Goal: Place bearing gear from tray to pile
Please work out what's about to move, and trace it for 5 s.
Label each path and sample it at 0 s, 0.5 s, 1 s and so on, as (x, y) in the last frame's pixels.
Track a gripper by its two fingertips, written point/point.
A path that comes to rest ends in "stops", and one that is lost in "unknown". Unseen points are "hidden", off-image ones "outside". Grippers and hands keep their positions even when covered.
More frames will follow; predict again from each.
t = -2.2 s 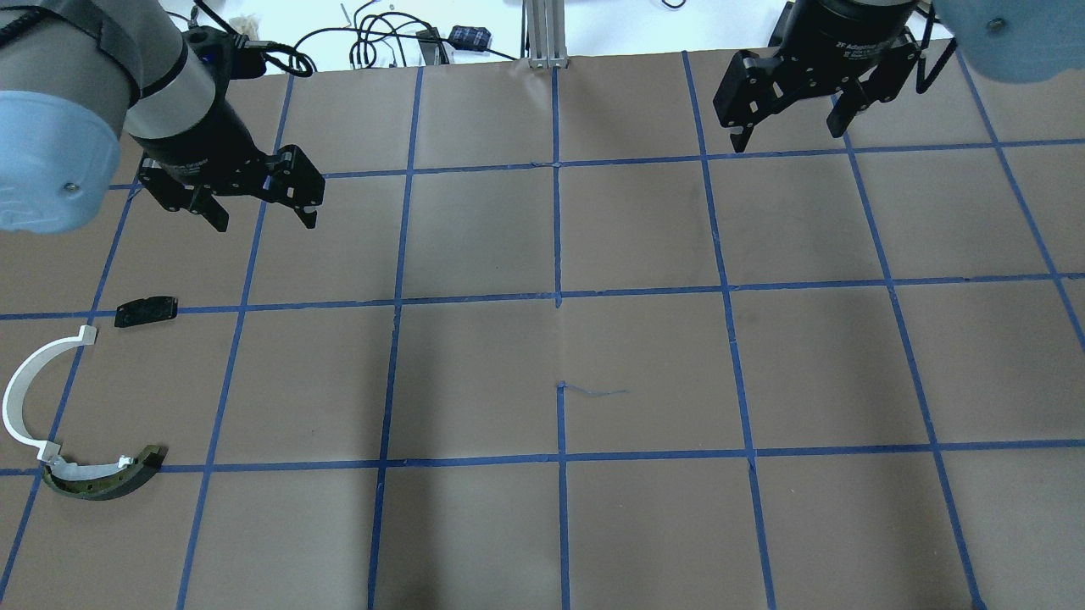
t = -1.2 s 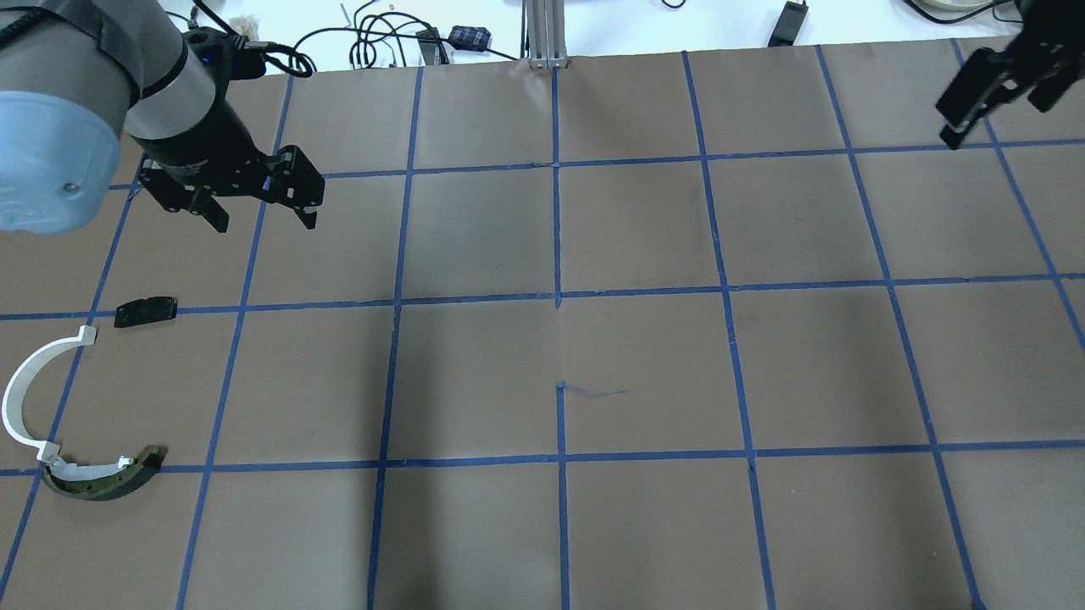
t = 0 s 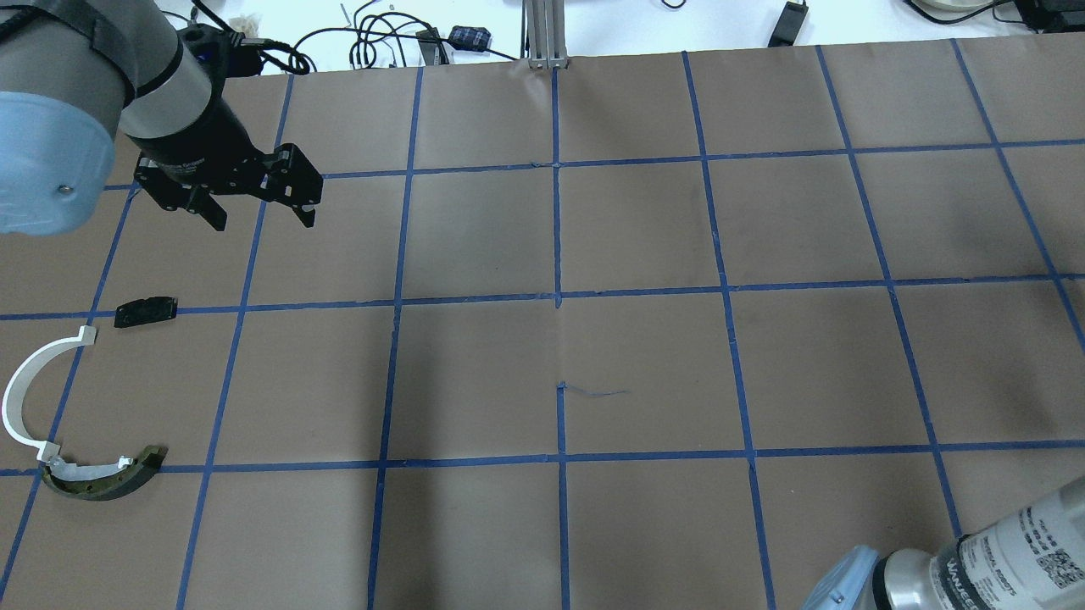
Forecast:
robot's left gripper: (229, 224)/(310, 220) (229, 224)/(310, 220) (233, 224)/(313, 221) (235, 225)/(315, 221) (235, 225)/(315, 221) (235, 225)/(314, 221) (234, 225)/(314, 221) (229, 225)/(308, 222) (223, 229)/(302, 225) (288, 242)/(363, 235) (409, 260)/(475, 255)
robot's right gripper: outside outside outside outside outside (928, 262)/(939, 250) (649, 282)/(666, 277) (531, 338)/(547, 338) (582, 281)/(640, 277) (852, 214)/(922, 208) outside

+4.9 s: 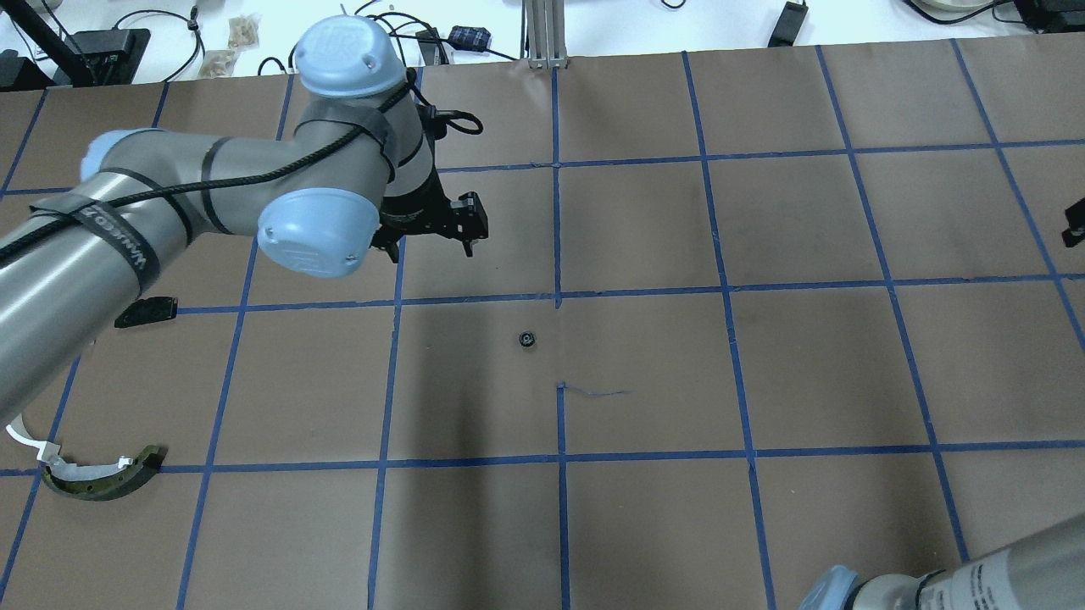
small black bearing gear: (527, 339) (527, 339) (527, 339) (527, 339) (527, 339) (527, 339) (472, 299) (315, 256) (185, 274) (153, 309) (121, 343)
robot's left gripper: (397, 256)/(464, 250) (472, 294)/(533, 289) (494, 320)/(553, 319) (499, 332)/(554, 330) (505, 345)/(548, 344) (520, 349)/(538, 348) (476, 304)/(492, 302) (308, 254)/(324, 252) (154, 288)/(170, 286) (94, 344)/(109, 342) (96, 366)/(110, 363)
robot's right gripper: (1080, 237)/outside outside outside outside outside outside (970, 226)/(989, 223) (715, 267)/(732, 267) (544, 329)/(560, 331) (517, 331)/(546, 334) (627, 225)/(694, 218)

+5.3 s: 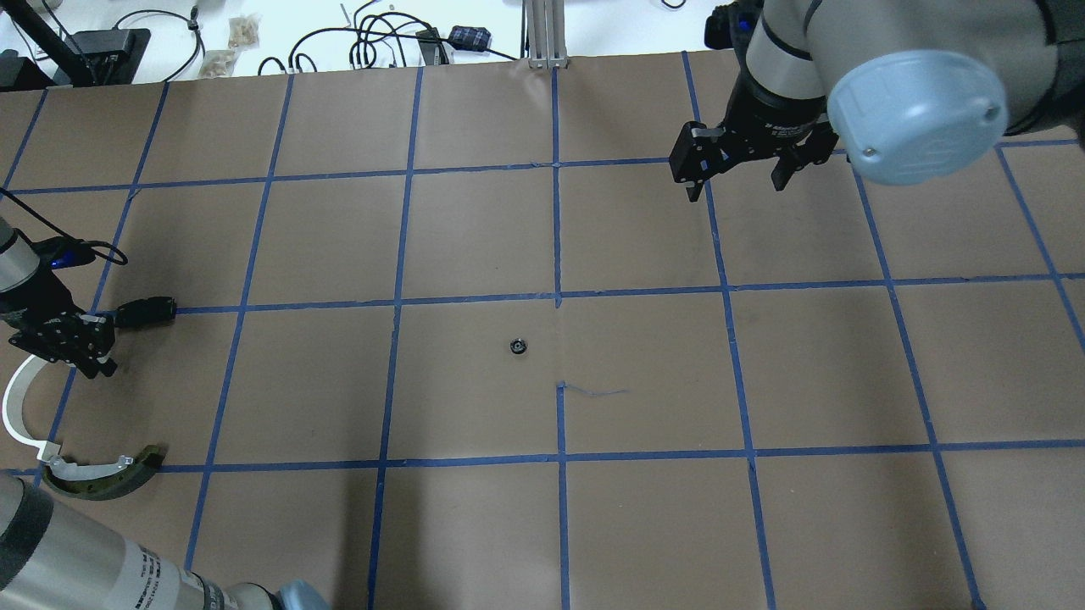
robot's left gripper: (97, 374)/(112, 372) (79, 379)/(115, 374) (83, 336)/(144, 326) (220, 256)/(282, 246) (354, 265)/(416, 251) (453, 299)/(511, 278) (484, 339)/(540, 317) (489, 354)/(542, 334) (499, 356)/(535, 343) (509, 358)/(529, 350) (506, 348)/(521, 343)
robot's right gripper: (695, 196)/(774, 185) (707, 174)/(791, 163) (712, 135)/(797, 123) (722, 144)/(810, 133) (735, 138)/(824, 126) (760, 148)/(848, 137) (758, 154)/(844, 144) stops

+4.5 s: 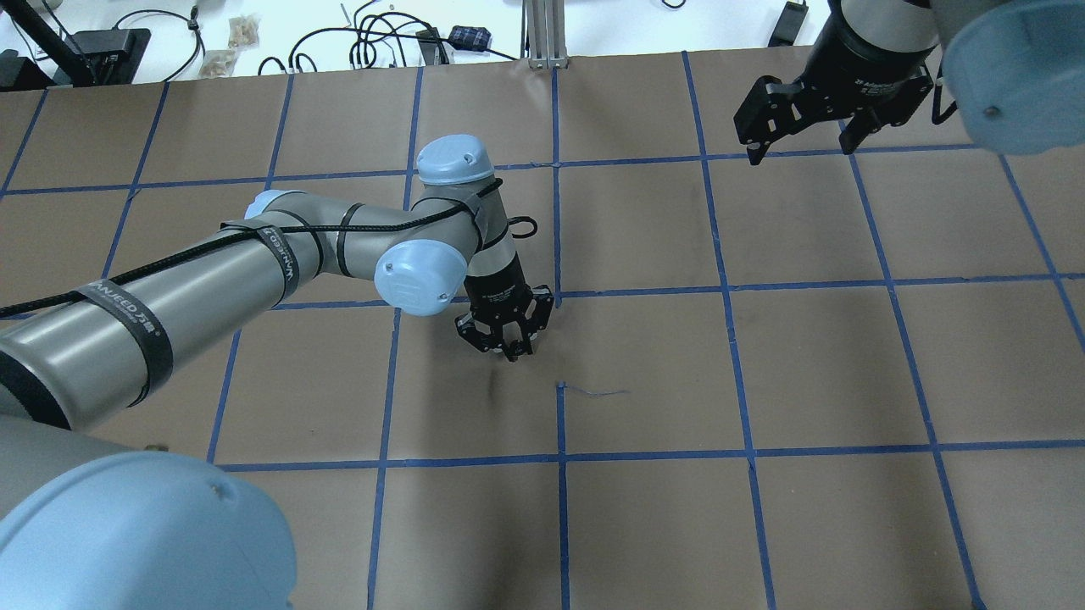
small black bearing gear: (519, 349) (508, 338) (397, 286) (250, 273) (156, 307) (121, 333) (107, 347) (115, 360) (127, 365) stops
robot's left gripper: (509, 358)/(529, 351) (505, 347)/(519, 341) (393, 289)/(409, 286) (241, 272)/(259, 271) (143, 317)/(161, 316) (99, 347)/(116, 346) (101, 356)/(117, 355) (111, 364)/(126, 362) (115, 372)/(132, 371) (96, 375)/(144, 370) (62, 335)/(126, 331)

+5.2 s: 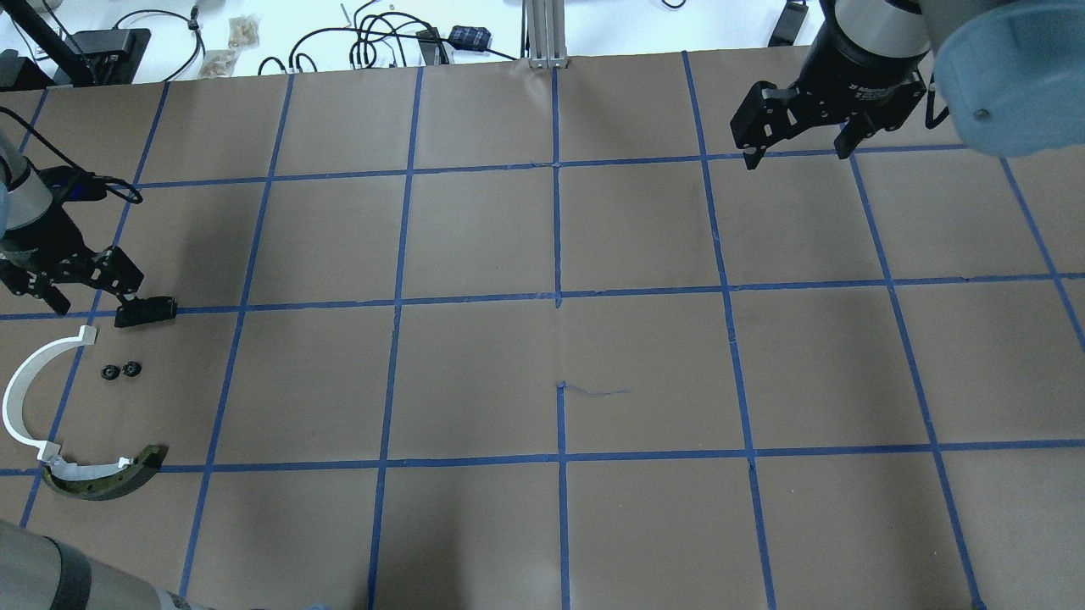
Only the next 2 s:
robot's left gripper: (68, 313)/(134, 311) (114, 245)/(185, 242) (192, 210)/(267, 212) (226, 212)/(304, 215) (216, 212)/(298, 216)

